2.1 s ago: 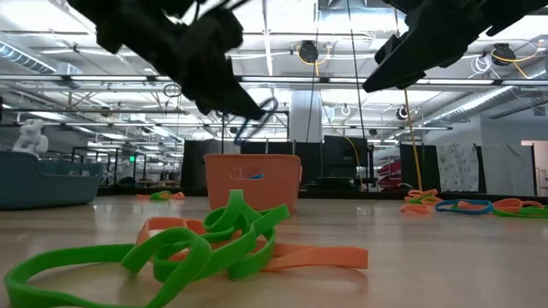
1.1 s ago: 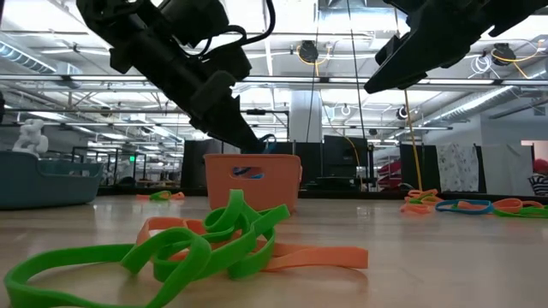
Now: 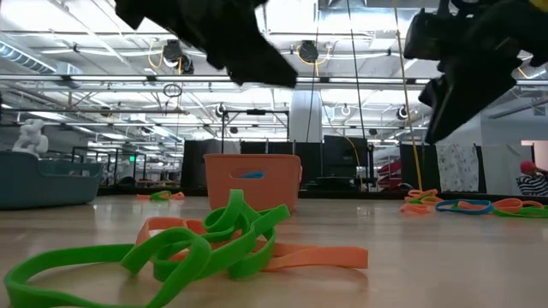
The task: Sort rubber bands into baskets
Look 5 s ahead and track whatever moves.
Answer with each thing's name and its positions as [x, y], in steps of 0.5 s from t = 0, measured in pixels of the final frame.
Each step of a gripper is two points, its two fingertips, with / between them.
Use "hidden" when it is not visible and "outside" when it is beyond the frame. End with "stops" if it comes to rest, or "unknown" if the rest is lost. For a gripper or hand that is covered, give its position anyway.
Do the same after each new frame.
blue rubber band: hidden hidden hidden hidden hidden hidden hidden hidden hidden [495, 92] [453, 89]
robot's left gripper: [298, 81]/[297, 74] [307, 44]/[304, 35] [303, 51]/[299, 44] [307, 43]/[304, 35] [307, 44]/[303, 36] [306, 45]/[303, 36] [303, 50]/[300, 42] [328, 48]/[321, 33] [372, 52]/[367, 22] [424, 88]/[429, 56] [426, 88]/[434, 59]
robot's right gripper: [437, 138]/[429, 143] outside outside outside outside outside outside outside outside [445, 75]/[445, 75] [411, 87]/[411, 87]

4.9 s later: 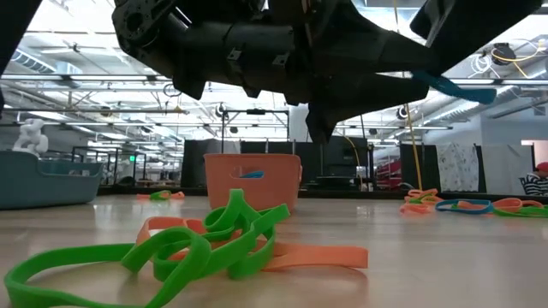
blue rubber band: [454, 88] [448, 93] [431, 107] [357, 116] [310, 131] [269, 147] hidden hidden hidden hidden hidden
robot's left gripper: [426, 89]/[434, 59] [424, 95]/[431, 74] [424, 93]/[424, 92] [363, 107]/[363, 107] [255, 140]/[255, 140] [256, 148]/[256, 148] [258, 147]/[257, 147] [247, 118]/[246, 119] [265, 79]/[264, 77] [260, 73]/[260, 69] [261, 73]/[260, 69]
robot's right gripper: [416, 85]/[416, 85] [410, 88]/[410, 88] [410, 88]/[407, 90] [461, 77]/[441, 85] [441, 92]/[429, 89] [438, 104]/[428, 100] [465, 139]/[453, 133] [463, 150]/[455, 147] [453, 186]/[449, 183] [445, 198]/[442, 196] [445, 210]/[443, 208]

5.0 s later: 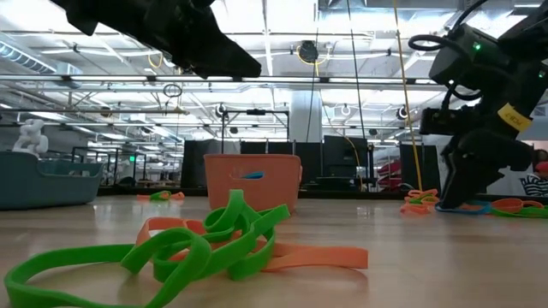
blue rubber band: [463, 207] [456, 206] [421, 152] [385, 98] [363, 67] [360, 71] [358, 74] [354, 77] [349, 79] [338, 88] [277, 121]
robot's left gripper: [261, 73]/[260, 69] [261, 72]/[260, 68] [290, 55]/[285, 45] [317, 60]/[317, 44] [341, 85]/[345, 69] [340, 90]/[344, 74] [343, 76]/[346, 57] [339, 84]/[344, 68] [342, 75]/[343, 73] [333, 86]/[333, 86] [261, 130]/[261, 130]
robot's right gripper: [445, 210]/[443, 208] [436, 204]/[436, 204] [396, 143]/[396, 143] [364, 63]/[364, 63] [350, 71]/[350, 71] [349, 74]/[349, 74] [345, 71]/[345, 71] [341, 69]/[341, 69] [341, 68]/[341, 68] [351, 65]/[348, 75] [374, 38]/[364, 57]

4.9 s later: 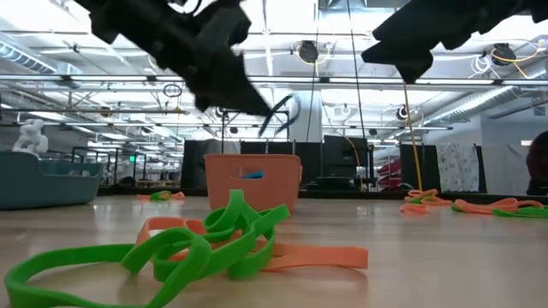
blue rubber band: [280, 115] [266, 144] hidden hidden hidden hidden hidden hidden hidden hidden hidden
robot's left gripper: [270, 117]/[270, 117] [257, 140]/[257, 140] [240, 157]/[242, 156] [252, 73]/[251, 67] [218, 85]/[216, 82] [218, 143]/[221, 143] [247, 169]/[251, 167] [253, 187]/[257, 186] [249, 188]/[253, 188] [248, 192]/[252, 192] [248, 194]/[252, 194]
robot's right gripper: [374, 39]/[363, 58] [374, 39]/[364, 58] [375, 41]/[365, 61] [376, 43]/[366, 62] [371, 28]/[360, 50] [360, 44]/[353, 61] [350, 84]/[348, 94] [355, 99]/[353, 107] stops

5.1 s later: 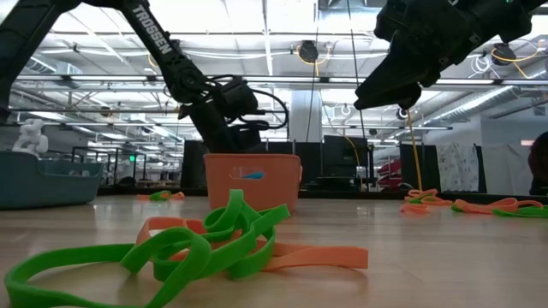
orange rubber band: hidden hidden [165, 119] [114, 127] [55, 155] [46, 160] [47, 160] hidden hidden hidden hidden
robot's left gripper: [249, 194]/[251, 194] [258, 161]/[258, 161] [208, 116]/[208, 116] [110, 123]/[110, 123] [46, 148]/[46, 148] [44, 151]/[43, 153] [44, 150]/[42, 154] [28, 142]/[23, 145] [146, 74]/[138, 61] [207, 108]/[187, 95] [216, 198]/[209, 187]
robot's right gripper: [357, 97]/[355, 107] [358, 95]/[356, 106] [364, 88]/[360, 101] stops

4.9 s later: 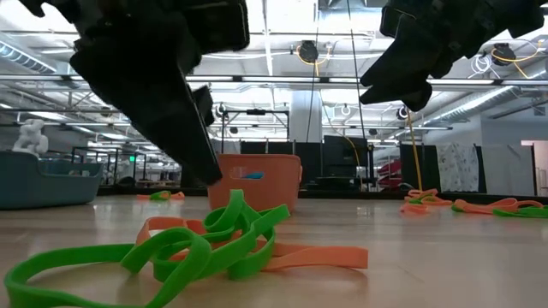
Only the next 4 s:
orange rubber band: [188, 238] [189, 239] [190, 239] [191, 210] [180, 92] [114, 98] [60, 113] hidden hidden
robot's left gripper: [217, 184]/[208, 173] [201, 226]/[197, 224] [182, 260]/[176, 262] [185, 236]/[184, 236] [196, 52]/[196, 52] [107, 93]/[107, 94] [54, 111]/[54, 111] [27, 147]/[27, 147] [45, 150]/[41, 155]
robot's right gripper: [363, 85]/[361, 101] [370, 105]/[368, 120] [368, 107]/[366, 122] [367, 105]/[365, 121] [368, 106]/[366, 121] [368, 105]/[366, 121] [367, 105]/[365, 121] stops

